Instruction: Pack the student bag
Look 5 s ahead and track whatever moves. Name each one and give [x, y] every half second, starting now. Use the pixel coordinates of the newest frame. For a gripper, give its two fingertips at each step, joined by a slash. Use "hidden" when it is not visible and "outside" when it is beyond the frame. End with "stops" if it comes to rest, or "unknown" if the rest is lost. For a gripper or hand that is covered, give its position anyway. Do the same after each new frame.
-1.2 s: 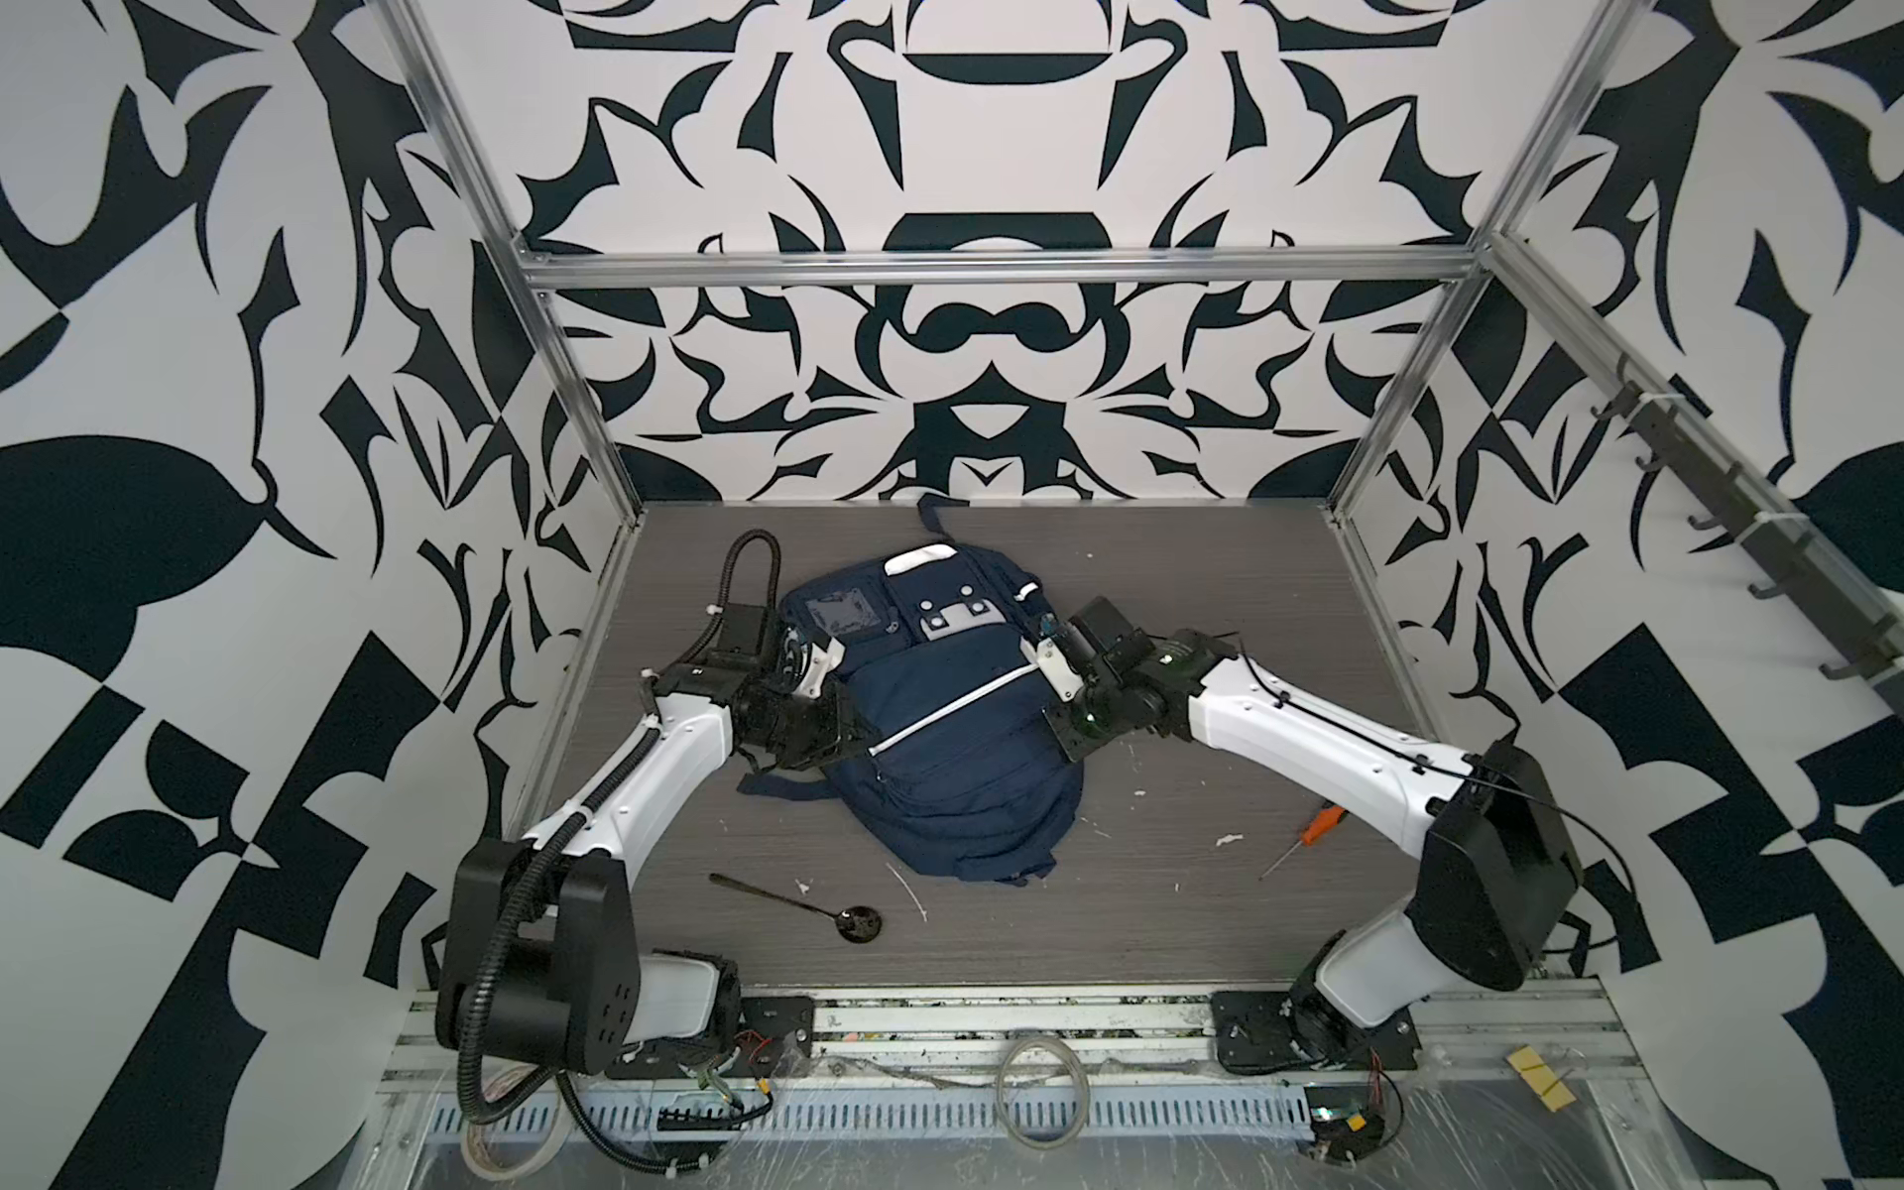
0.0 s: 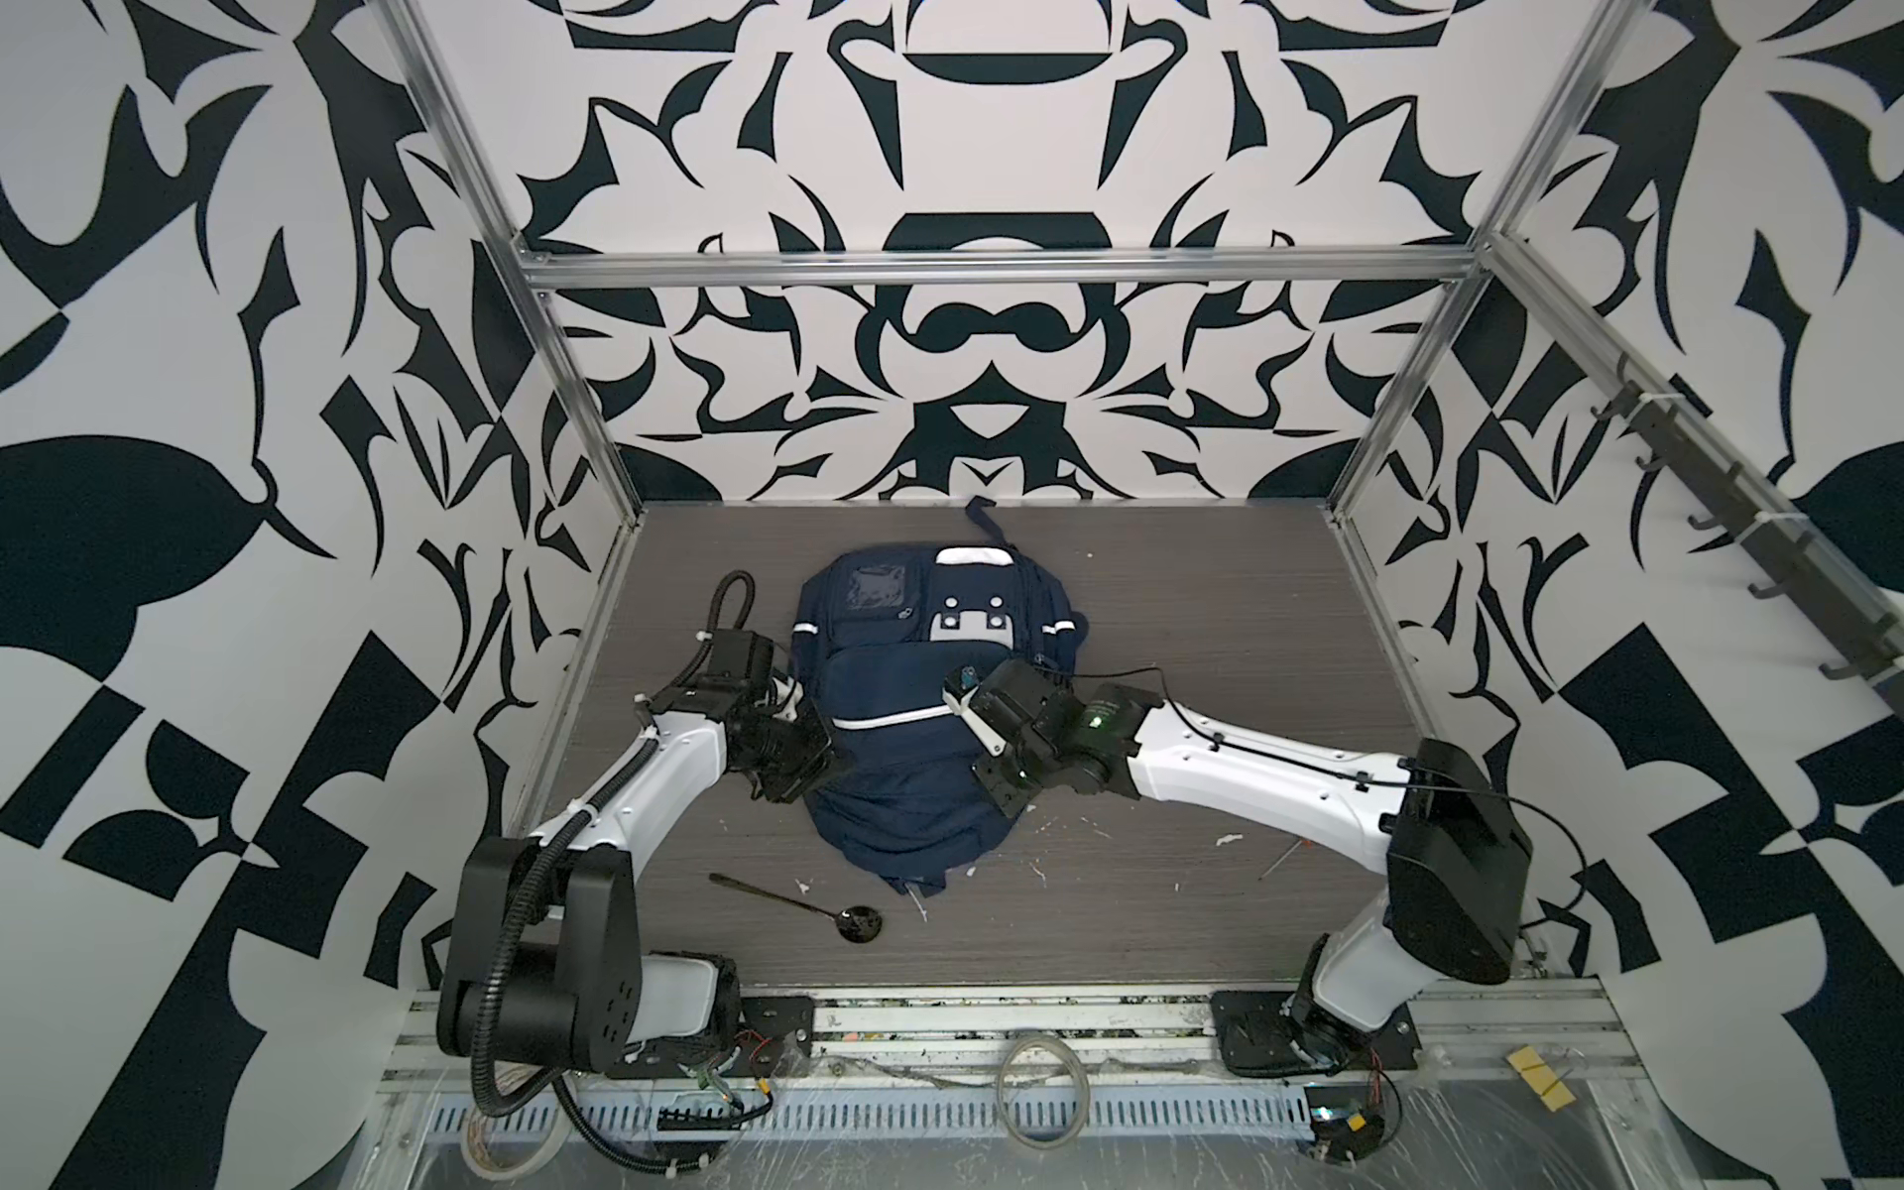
left gripper: [836, 753]/[827, 768] [849, 736]/[842, 751] [859, 722]/[852, 737] [859, 715]/[853, 730] [855, 712]/[849, 727] [854, 705]/[847, 721] [854, 694]/[845, 712] [808, 681]/[820, 711] [770, 677]/[797, 709] [784, 686]/[801, 705] [788, 690]/[803, 711]
right gripper: [973, 765]/[985, 779] [1002, 746]/[1012, 759] [1030, 729]/[1039, 742] [1039, 698]/[1050, 710] [1026, 665]/[1038, 677] [1043, 656]/[1060, 676] [1086, 659]/[1110, 693] [1172, 690]/[1202, 711] [1231, 719]/[1263, 721] [1213, 710]/[1242, 711] [1205, 696]/[1232, 699]

